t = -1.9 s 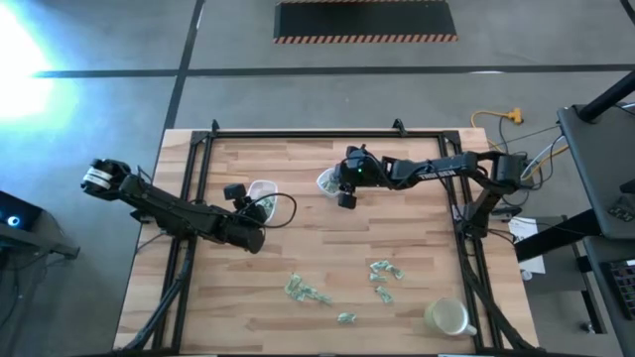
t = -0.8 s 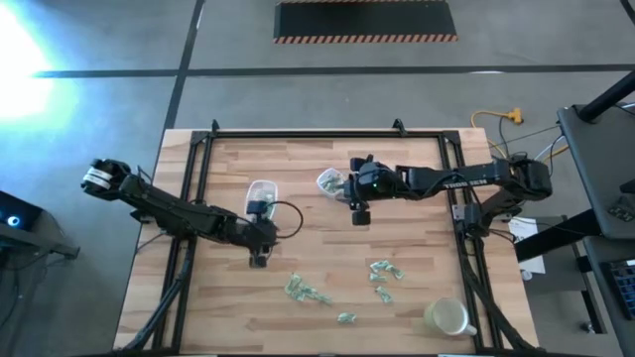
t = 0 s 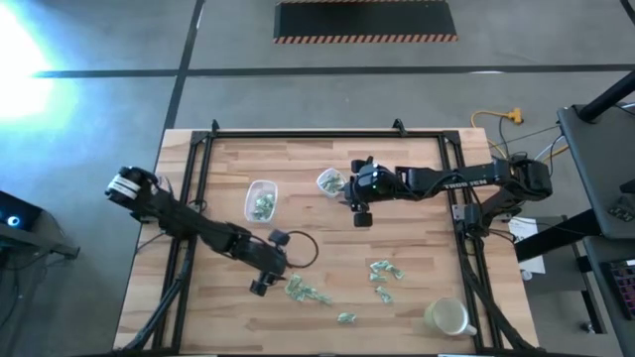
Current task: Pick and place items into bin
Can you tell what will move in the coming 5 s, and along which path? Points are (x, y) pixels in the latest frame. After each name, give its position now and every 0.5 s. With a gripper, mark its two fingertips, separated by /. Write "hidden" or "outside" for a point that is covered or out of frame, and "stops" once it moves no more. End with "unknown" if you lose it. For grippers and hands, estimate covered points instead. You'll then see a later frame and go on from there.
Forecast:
green wrapped candy: (293, 284) (293, 284) (293, 284) (294, 284) (294, 280) (286, 239) (269, 208) (265, 201) stops
robot's left gripper: (292, 269)/(288, 278) (294, 278)/(290, 287) (295, 279)/(291, 288) (294, 279)/(291, 286) (294, 278)/(294, 279) (292, 238)/(292, 238) (272, 210)/(272, 211) (259, 202)/(259, 203) (258, 201)/(260, 205) (257, 204)/(260, 212) (258, 205)/(261, 212)
robot's right gripper: (340, 201)/(340, 192) (341, 201)/(340, 193) (341, 202)/(341, 193) (341, 201)/(341, 193) (341, 201)/(341, 194) (341, 201)/(341, 194) (341, 201)/(341, 194) (341, 201)/(341, 194) (341, 201)/(341, 194) (356, 223)/(355, 217) (377, 256)/(377, 250)

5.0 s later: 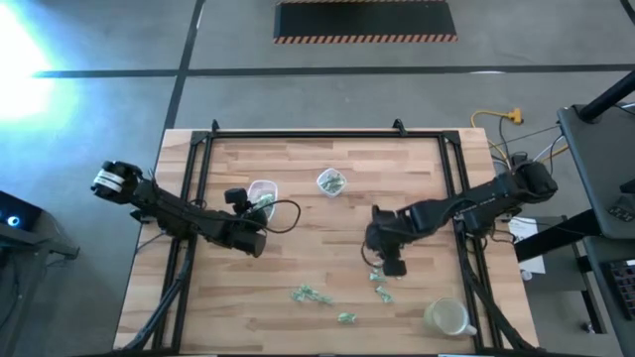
green wrapped candy: (379, 266) (379, 266) (379, 266) (379, 266) (379, 266) (371, 259) (344, 219) (336, 179) (333, 171) stops
robot's right gripper: (377, 256)/(377, 250) (383, 271)/(381, 266) (382, 268)/(381, 258) (382, 269)/(381, 258) (383, 265)/(382, 258) (373, 256)/(373, 255) (345, 218)/(345, 218) (342, 176)/(343, 176) (334, 171)/(334, 171) (333, 168)/(333, 168) (333, 172)/(335, 165)

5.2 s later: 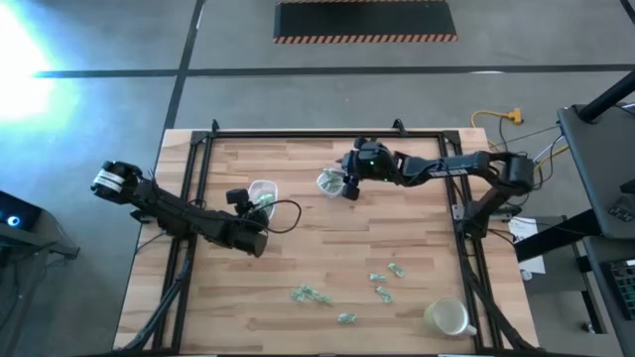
clear rectangular plastic tub: (261, 201) (262, 222) stops
green wrapped candy: (264, 200) hidden hidden (265, 222) stops
green wrapped candy: (300, 293) (300, 293) (300, 293) (300, 293) (300, 293) (300, 293) (300, 293) (302, 293) (302, 288) (297, 264) (276, 238)
robot's left gripper: (260, 205)/(263, 213) (275, 225)/(277, 234) (276, 220)/(277, 228) (284, 252)/(283, 262) (296, 286)/(291, 294) (302, 295)/(297, 303) (301, 293)/(296, 301) (303, 293)/(298, 302) (301, 295)/(301, 296) (299, 261)/(298, 262) (267, 232)/(267, 233)
robot's right gripper: (333, 172)/(336, 163) (342, 187)/(342, 179) (342, 187)/(343, 179) (343, 188)/(343, 180) (344, 190)/(344, 184) stops

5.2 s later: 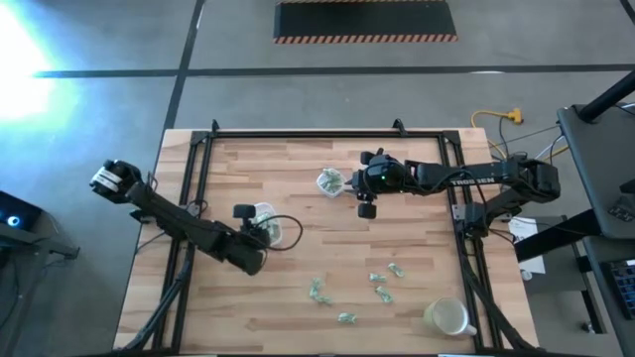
robot's right gripper: (345, 190)/(345, 186) (345, 190)/(345, 185) (353, 223)/(352, 218) (385, 254)/(385, 250) (396, 267)/(397, 263) (395, 272)/(397, 261) (397, 271)/(399, 259) (397, 266)/(398, 259) (394, 270)/(396, 257) (390, 271)/(390, 255) (388, 272)/(388, 258)

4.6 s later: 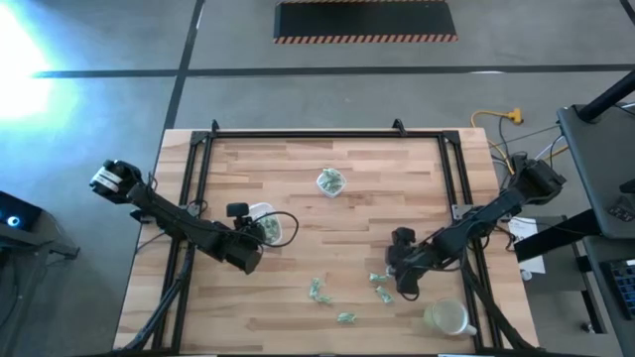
green wrapped candy: (391, 270) (391, 271) (391, 272) hidden hidden (355, 214) (346, 186) (338, 174) (334, 176) stops
robot's right gripper: (388, 272)/(388, 256) (389, 272)/(389, 258) (389, 269)/(389, 261) (387, 267)/(387, 265) (380, 264)/(380, 264) (356, 218)/(356, 218) (339, 176)/(339, 176) (338, 167)/(338, 167) (326, 166)/(326, 166) (325, 172)/(325, 172) (327, 179)/(327, 179)

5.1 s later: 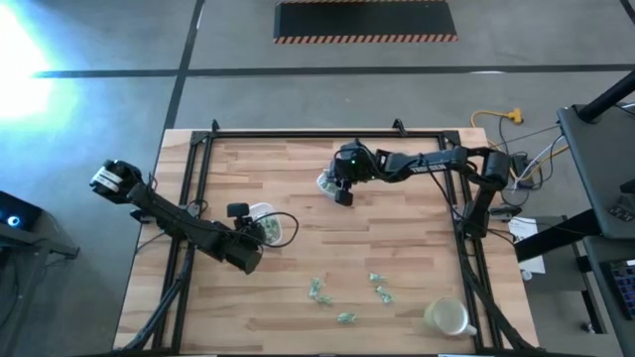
green wrapped candy: (316, 289) (316, 289) (316, 289) (316, 289) (316, 289) (316, 289) (316, 289) (315, 288) (315, 288) (312, 278) (307, 263)
robot's left gripper: (260, 225)/(262, 233) (260, 224)/(262, 233) (265, 222)/(267, 231) (292, 246)/(291, 256) (311, 277)/(306, 286) (318, 282)/(313, 291) (320, 280)/(315, 288) (320, 280)/(315, 288) (318, 281)/(316, 284) (316, 276)/(316, 276) (315, 259)/(315, 259)
robot's right gripper: (327, 180)/(327, 179) (325, 181)/(325, 173) (335, 195)/(335, 188) (350, 210)/(349, 205) (351, 213)/(350, 208) stops

